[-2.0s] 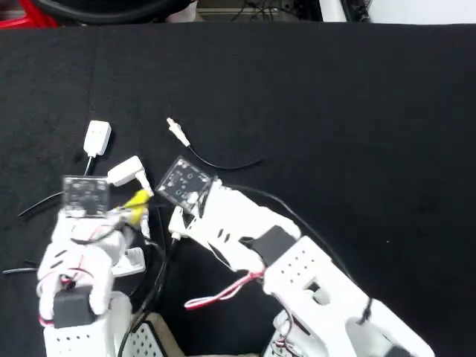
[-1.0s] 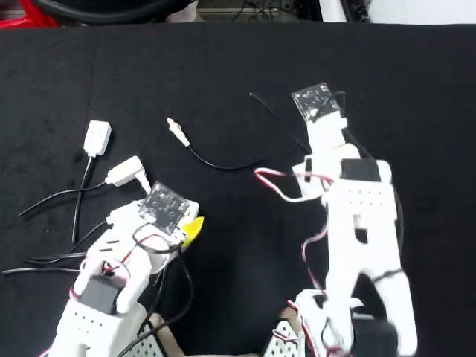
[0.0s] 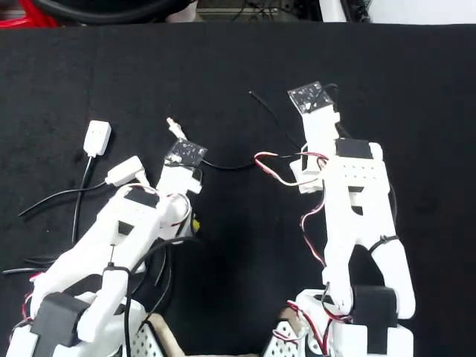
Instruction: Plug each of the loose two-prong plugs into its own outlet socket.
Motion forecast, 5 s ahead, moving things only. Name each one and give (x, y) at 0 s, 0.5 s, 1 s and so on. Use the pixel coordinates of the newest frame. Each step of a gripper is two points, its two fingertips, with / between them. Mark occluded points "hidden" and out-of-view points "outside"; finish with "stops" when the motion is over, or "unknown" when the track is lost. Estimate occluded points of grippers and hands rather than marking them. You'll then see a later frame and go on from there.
white outlet socket with black cord: (184, 218) (200, 240) (203, 245) (199, 239) (195, 235) (193, 237) (191, 241) stops
left gripper: (173, 217)/(194, 225) (191, 233)/(212, 244) (187, 234)/(210, 245) (169, 224)/(195, 235) (148, 219)/(176, 229) (117, 237)/(139, 242) (112, 239)/(132, 242) stops
right gripper: (314, 165)/(324, 162) (314, 165)/(324, 162) (305, 168)/(315, 165) (290, 173)/(300, 169) (267, 184)/(276, 179) (213, 220)/(220, 212) (199, 228)/(205, 219) (196, 230)/(202, 221) (195, 233)/(202, 224) (194, 228)/(200, 219) (195, 228)/(202, 219)

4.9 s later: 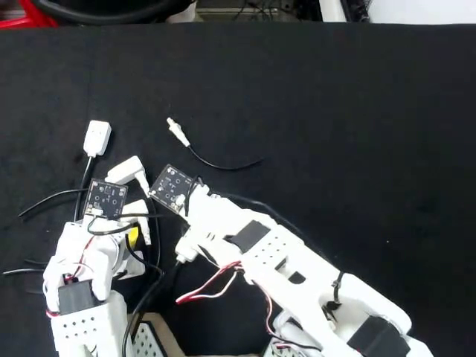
white outlet socket with black cord: (190, 242) (191, 242) (196, 243) (197, 242) (197, 242) (197, 242) (199, 242) (199, 242) (197, 240) (203, 225) (208, 214)
left gripper: (113, 239)/(132, 242) (113, 239)/(132, 242) (113, 239)/(132, 242) (115, 239)/(135, 242) (142, 161)/(197, 177) (170, 180)/(216, 220) (160, 206)/(204, 232) (164, 226)/(202, 244) (181, 232)/(207, 245) (194, 217)/(214, 231) (183, 209)/(204, 222)
right gripper: (195, 228)/(202, 219) (196, 228)/(202, 219) (199, 227)/(205, 218) (211, 206)/(218, 197) (216, 213)/(223, 204) (216, 219)/(223, 210) (260, 197)/(269, 190) (290, 181)/(300, 177) (294, 180)/(303, 176) (294, 180)/(304, 176) (279, 185)/(289, 180)

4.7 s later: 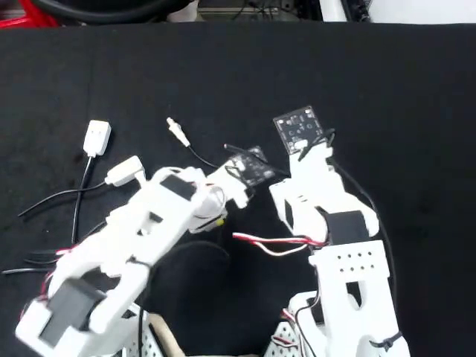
left gripper: (199, 208)/(219, 223) (172, 209)/(195, 222) (144, 211)/(171, 221) (121, 231)/(146, 238) (121, 236)/(145, 243) (121, 237)/(144, 245) (121, 237)/(144, 245) (122, 238)/(145, 245) (129, 235)/(152, 243) (163, 222)/(185, 233) (196, 209)/(218, 223)
right gripper: (295, 180)/(304, 176) (269, 189)/(278, 183) (244, 197)/(252, 190) (231, 203)/(239, 196) (229, 208)/(237, 200) (225, 204)/(234, 197) (222, 195)/(230, 187) (222, 198)/(230, 190) (230, 198)/(238, 191) (268, 190)/(277, 184) (306, 181)/(316, 177)

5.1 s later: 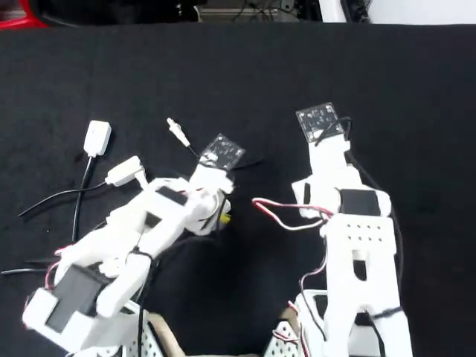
white outlet socket with black cord: (210, 212) (165, 198) (120, 185) (90, 176) (85, 176) stops
white two-prong plug with black cord: (178, 132) (178, 132) (178, 132) (178, 132) hidden hidden hidden hidden (232, 172) (237, 180) (245, 188)
left gripper: (203, 206)/(225, 221) (158, 192)/(180, 201) (113, 178)/(135, 181) (81, 171)/(100, 170) (68, 174)/(75, 164) (65, 172)/(75, 162) (72, 155)/(101, 147) (90, 143)/(131, 136) (97, 140)/(135, 135) (105, 133)/(140, 127) (112, 132)/(140, 131)
right gripper: (314, 179)/(324, 176) (294, 180)/(303, 175) (274, 180)/(283, 174) (231, 172)/(240, 165) (177, 148)/(191, 138) (172, 138)/(186, 130) (181, 131)/(190, 125) (206, 144)/(215, 138) (231, 178)/(240, 172) (235, 187)/(244, 181) (244, 195)/(253, 189)

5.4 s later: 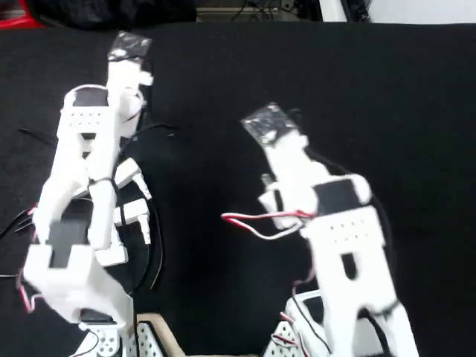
white two-prong plug with black cord: (271, 187) (295, 190) (292, 188) (291, 187) (293, 187) (303, 188) (312, 190) (322, 191) stops
white outlet socket with black cord: hidden (106, 157) (106, 155) hidden hidden hidden hidden hidden hidden (202, 234) (210, 234)
left gripper: (110, 133)/(132, 138) (110, 128)/(132, 135) (105, 136)/(124, 147) (102, 142)/(120, 155) (107, 145)/(123, 160) (133, 151)/(149, 167) (159, 157)/(174, 174) (184, 185)/(198, 203) (194, 217)/(206, 235) (197, 224)/(206, 242) (194, 231)/(203, 251)
right gripper: (269, 193)/(279, 188) (292, 196)/(302, 192) (290, 194)/(299, 189) (289, 193)/(298, 188) (290, 193)/(300, 188) (300, 194)/(310, 190) (309, 195)/(319, 192) (318, 196)/(329, 193) stops

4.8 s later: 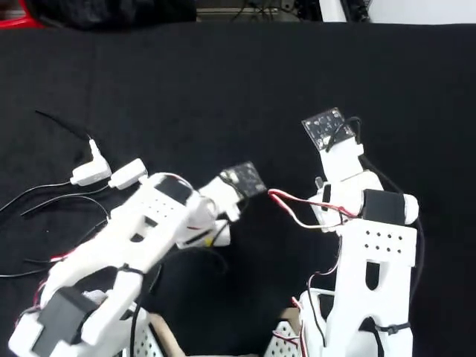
white two-prong plug with black cord: (323, 191) (323, 191) (324, 191) (325, 192) (325, 192) (325, 192) (314, 194) (292, 202) (263, 227) (265, 230) (268, 234)
white outlet socket with black cord: (210, 234) hidden hidden (208, 232) (201, 224) (198, 215) (196, 208) stops
left gripper: (199, 225)/(207, 245) (188, 239)/(196, 260) (195, 236)/(203, 257) (208, 223)/(215, 243) (202, 215)/(208, 236) (194, 201)/(200, 220) (177, 199)/(187, 217) (154, 215)/(169, 233) (128, 250)/(145, 264) stops
right gripper: (319, 196)/(329, 193) (319, 196)/(329, 193) (320, 197)/(330, 194) (321, 197)/(332, 194) (321, 197)/(332, 194) (321, 197)/(332, 194) (311, 200)/(321, 196) (291, 209)/(299, 203) (266, 233)/(269, 222) (268, 232)/(274, 221) (275, 221)/(295, 219)

